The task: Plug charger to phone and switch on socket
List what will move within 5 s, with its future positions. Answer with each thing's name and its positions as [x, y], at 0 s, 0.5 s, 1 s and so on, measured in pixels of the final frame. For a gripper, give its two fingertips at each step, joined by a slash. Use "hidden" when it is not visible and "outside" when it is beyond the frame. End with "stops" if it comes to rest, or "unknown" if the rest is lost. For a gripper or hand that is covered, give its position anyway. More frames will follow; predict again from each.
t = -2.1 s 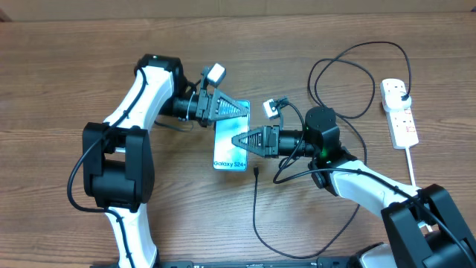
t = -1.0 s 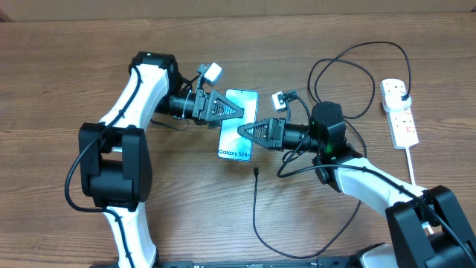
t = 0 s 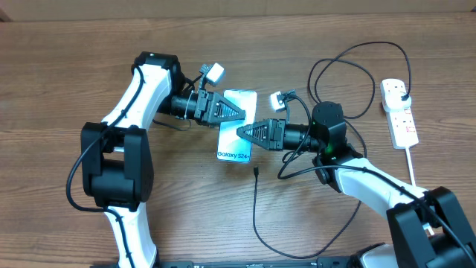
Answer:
Galaxy smartphone with blue screen: [237, 126] [236, 130] [233, 134] [224, 142] [223, 147] [223, 151] [224, 151] [227, 150] [230, 149] [226, 135] [219, 126]
robot's left gripper: [245, 117]/[246, 114] [246, 117]/[246, 117] [242, 126]/[242, 126] [231, 135]/[231, 135] [229, 137]/[229, 137] [225, 142]/[227, 142] [225, 142]/[228, 142] [226, 142]/[226, 142] [232, 141]/[232, 141] [217, 100]/[217, 100] [215, 107]/[216, 107]
robot's right gripper: [239, 133]/[239, 133] [237, 135]/[239, 136] [251, 129]/[260, 138] [268, 156]/[289, 170] [269, 154]/[291, 167] [269, 154]/[292, 167] [269, 154]/[292, 167] [269, 154]/[292, 167] [272, 159]/[280, 164] [261, 171]/[275, 175] [254, 182]/[270, 184]

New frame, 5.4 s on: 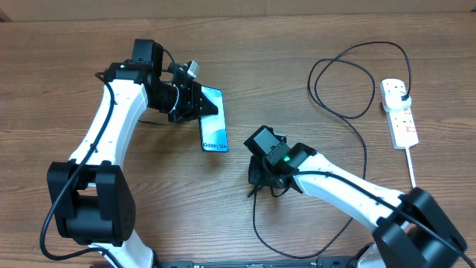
Galaxy smartphone with blue screen: [213, 119] [212, 118] [212, 117] [209, 115] [202, 113] stops
black charger cable: [338, 136] [337, 136] [337, 136] [337, 136] [335, 135] [328, 133] [326, 132] [324, 131] stops
robot's left gripper: [216, 110]/[216, 110] [215, 109]/[215, 109] [215, 108]/[215, 108] [216, 106]/[216, 106] [204, 103]/[204, 102] [204, 98]/[204, 97] [204, 100]/[204, 100] [204, 101]/[204, 101] [204, 103]/[204, 103] [204, 105]/[204, 105] [203, 100]/[203, 100]
robot's right gripper: [253, 176]/[267, 178] [257, 179]/[263, 180] [256, 180]/[256, 180] [252, 187]/[252, 187] [242, 176]/[242, 176] [216, 190]/[216, 190] [208, 173]/[208, 173] [208, 170]/[208, 170] [209, 170]/[209, 170] [209, 163]/[209, 163] [207, 169]/[207, 169]

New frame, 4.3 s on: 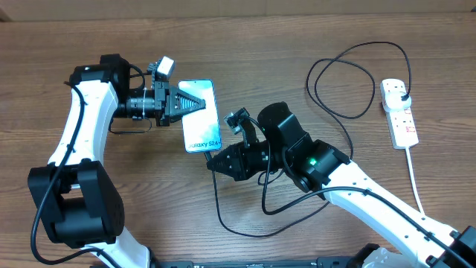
Galaxy smartphone with blue screen: [200, 115] [199, 113] [199, 113] [199, 112] [198, 112] [198, 111] [197, 110] [199, 112] [203, 111] [205, 114] [211, 119]
robot's left gripper: [204, 104]/[204, 103] [203, 101]/[203, 101] [203, 100]/[203, 100] [203, 101]/[203, 101] [203, 101]/[203, 101] [202, 100]/[202, 100] [201, 99]/[201, 99] [203, 101]/[203, 101] [208, 101]/[208, 101] [208, 101]/[208, 101] [216, 109]/[216, 109]
robot's right gripper: [209, 166]/[209, 166] [208, 166]/[208, 166] [207, 167]/[207, 167] [207, 163]/[207, 163] [208, 162]/[208, 162] [205, 160]/[205, 160] [204, 157]/[204, 157] [205, 159]/[205, 159] [208, 159]/[208, 159] [206, 159]/[208, 159] [220, 137]/[245, 143]

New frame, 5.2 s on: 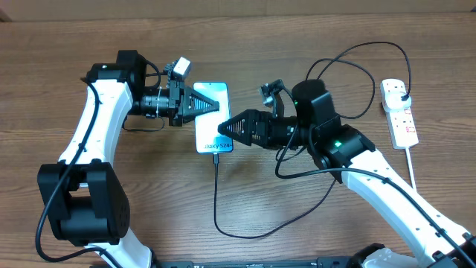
Galaxy smartphone with blue screen: [213, 118] [218, 115] [221, 113] [229, 121] [241, 133] [251, 143] [249, 146] [243, 144] [240, 146] stops
black charger cable: [323, 130] [324, 130] [324, 129] [326, 132] [330, 135] stops
robot's left gripper: [218, 106]/[218, 106] [227, 104]/[227, 104] [226, 102]/[226, 101] [225, 113]/[228, 100] [204, 117]/[222, 108] [177, 123]/[205, 119] [173, 123]/[203, 120] stops
robot's right gripper: [219, 130]/[239, 134] [221, 138]/[229, 140] [221, 132]/[224, 133] [226, 137]/[226, 137] [250, 149]/[250, 149] [253, 159]/[253, 159] [251, 163]/[251, 163] [245, 159]/[245, 159] [242, 162]/[246, 162] [239, 162]/[249, 164] [235, 161]/[250, 163]

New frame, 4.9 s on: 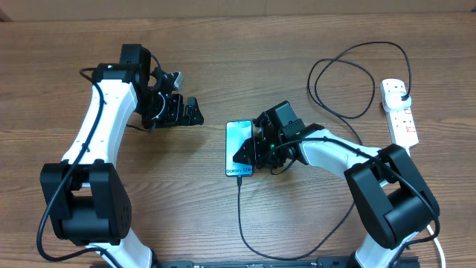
robot's right gripper: [236, 161]/[250, 163] [235, 155]/[256, 162] [237, 145]/[263, 159] [272, 116]/[294, 138] [276, 114]/[297, 137] stops

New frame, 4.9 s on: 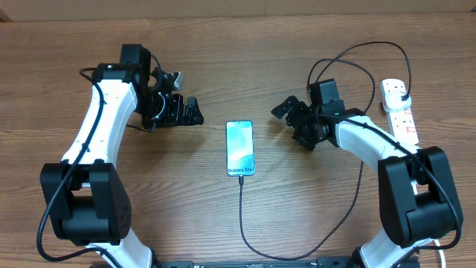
robot's right gripper: [276, 114]/[297, 137] [276, 114]/[297, 137] [276, 113]/[297, 136] [276, 113]/[297, 136] [276, 114]/[297, 136] [276, 114]/[297, 136] [276, 114]/[297, 136] [286, 134]/[308, 153] [346, 103]/[375, 127] [424, 111]/[443, 142] [419, 110]/[438, 139]

